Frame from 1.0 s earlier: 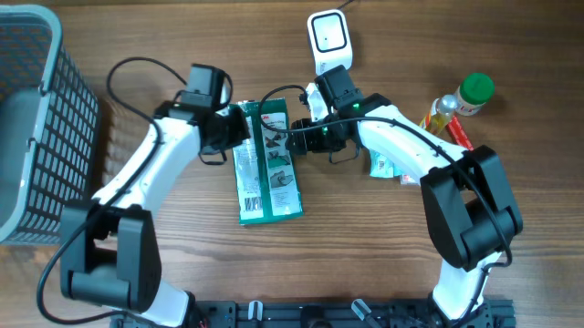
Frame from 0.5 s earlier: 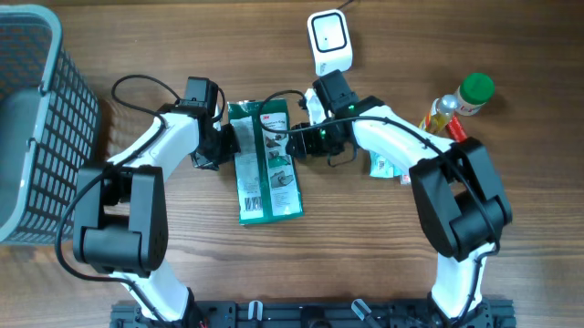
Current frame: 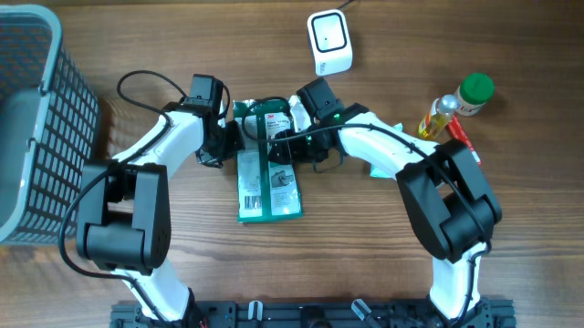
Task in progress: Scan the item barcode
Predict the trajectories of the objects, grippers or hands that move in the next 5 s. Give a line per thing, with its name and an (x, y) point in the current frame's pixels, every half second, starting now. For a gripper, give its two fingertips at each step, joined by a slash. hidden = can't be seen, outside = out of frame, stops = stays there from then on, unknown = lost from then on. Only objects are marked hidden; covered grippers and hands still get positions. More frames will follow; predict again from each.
green 3M packet: (267, 160) (263, 160) (268, 147) (277, 125) (316, 58) (345, 2) (328, 7) (311, 12) (327, 30) (365, 56) (329, 154)
robot's left gripper: (235, 153)/(236, 153) (235, 152)/(236, 152) (235, 152)/(236, 152) (223, 136)/(224, 135) (131, 91)/(171, 75) stops
robot's right gripper: (270, 159)/(289, 158) (264, 159)/(270, 159) (259, 160)/(276, 161) (277, 142)/(278, 141) (307, 35)/(308, 34) outside (314, 6)/(315, 5) (310, 4)/(311, 3) (296, 33)/(296, 32) (339, 25)/(341, 23) (328, 164)/(338, 160)

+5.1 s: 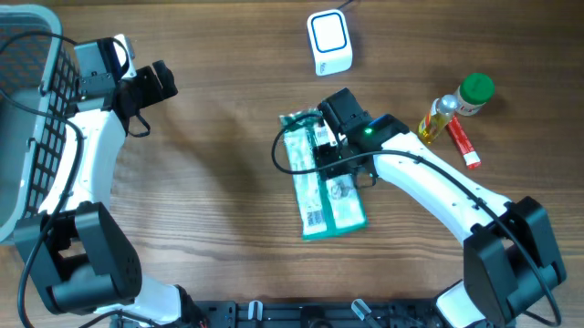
robot's left gripper: (131, 91)/(171, 76) (131, 91)/(171, 76) (131, 91)/(171, 76) (131, 91)/(171, 76) (131, 91)/(171, 76) (131, 91)/(171, 76) (117, 87)/(165, 73) (101, 174)/(165, 175) (151, 168)/(198, 167) (153, 175)/(198, 171) (153, 175)/(198, 171)
robot's right gripper: (319, 166)/(350, 156) (312, 147)/(354, 135) (312, 147)/(354, 135) (432, 107)/(496, 100) (453, 162)/(514, 154) (416, 169)/(463, 166) stops

